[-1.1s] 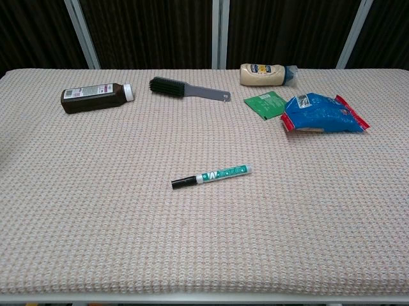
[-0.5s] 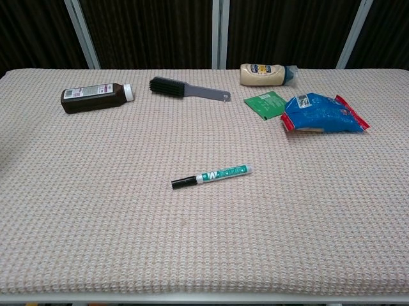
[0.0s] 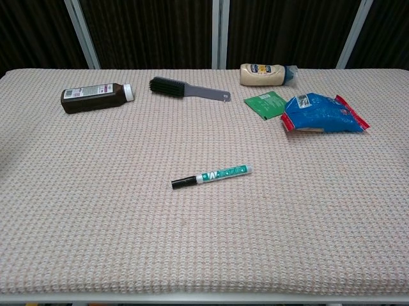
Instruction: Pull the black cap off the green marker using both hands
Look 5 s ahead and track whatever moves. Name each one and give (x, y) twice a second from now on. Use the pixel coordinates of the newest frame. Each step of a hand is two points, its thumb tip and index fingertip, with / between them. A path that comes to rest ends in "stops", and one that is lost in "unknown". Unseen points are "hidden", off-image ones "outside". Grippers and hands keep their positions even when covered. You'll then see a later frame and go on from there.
green and white marker: (221, 174) (221, 174) (221, 174) (221, 174) (221, 174) (222, 174) (222, 174) (223, 172) (226, 159) (225, 124) (214, 92)
black marker cap: (184, 182) (184, 182) (184, 182) (184, 182) (184, 182) (184, 183) (184, 183) (186, 183) (189, 170) (186, 130) (174, 92)
left robot hand: outside outside outside outside outside outside outside outside outside (17, 137)/(36, 93) (64, 106)/(73, 62)
right robot hand: outside (376, 132)/(355, 93) (298, 137)/(275, 113) (258, 161)/(239, 145) (242, 175)/(227, 163) (237, 177)/(223, 167) (234, 177)/(221, 167) (235, 176)/(223, 167) (238, 163)/(226, 154) (237, 130)/(227, 119) (228, 100)/(218, 87)

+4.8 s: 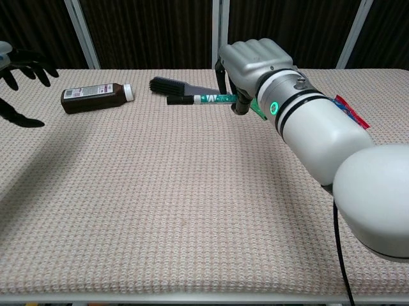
green and white marker: (220, 99) (207, 84) (201, 81) (192, 87) (189, 90) (186, 93) (187, 95) (188, 97) (194, 99) (229, 117) (244, 145)
black marker cap: (180, 100) (167, 82) (162, 77) (153, 84) (151, 87) (148, 90) (149, 91) (150, 94) (139, 92) (130, 131) (129, 140)
left robot hand: (43, 124)/(58, 76) (91, 90)/(95, 50) (124, 96)/(125, 59) (134, 93)/(132, 63) (136, 94)/(134, 73) (142, 97)/(140, 82) (146, 98)/(143, 89) (147, 100)/(144, 91) (136, 98)/(133, 89) (123, 130)/(122, 111) (106, 140)/(112, 98)
right robot hand: (233, 106)/(224, 94) (221, 93)/(211, 80) (214, 90)/(206, 77) (204, 96)/(197, 83) (201, 99)/(194, 86) (198, 102)/(191, 88) (199, 105)/(192, 91) (199, 106)/(192, 92) (212, 109)/(204, 95) (247, 126)/(239, 113) (266, 136)/(254, 112)

